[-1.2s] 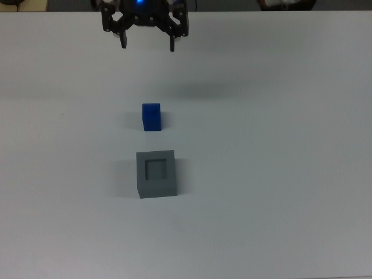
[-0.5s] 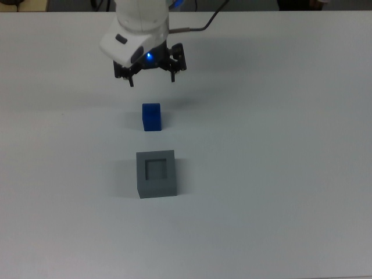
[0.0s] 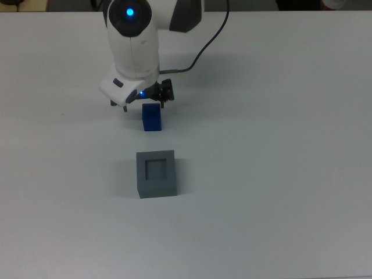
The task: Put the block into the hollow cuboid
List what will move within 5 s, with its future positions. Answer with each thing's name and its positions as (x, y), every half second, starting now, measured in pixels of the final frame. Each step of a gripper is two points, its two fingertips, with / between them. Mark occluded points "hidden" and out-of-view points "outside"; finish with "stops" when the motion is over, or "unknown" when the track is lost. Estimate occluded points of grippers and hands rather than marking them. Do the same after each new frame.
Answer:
blue block: (152, 117) (152, 117) (152, 113) (152, 116) (151, 138) (147, 156) (150, 162) (154, 159) stops
gripper: (129, 109)/(162, 106) (136, 114)/(165, 111) (144, 118)/(163, 116) (142, 107)/(164, 106) (140, 139)/(162, 139) (136, 155)/(158, 155) (139, 157)/(160, 157) (144, 157)/(165, 156) (142, 151)/(169, 150) (133, 125)/(173, 126) (125, 80)/(167, 82)

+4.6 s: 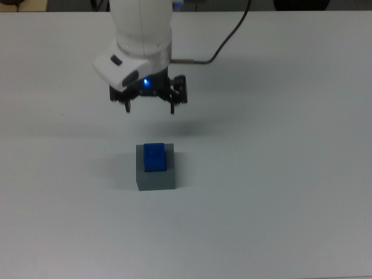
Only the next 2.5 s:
gripper: (131, 112)/(171, 113) (125, 80)/(167, 82) (120, 57)/(164, 60) (119, 57)/(163, 60) (117, 58)/(161, 61) (117, 59)/(161, 62)

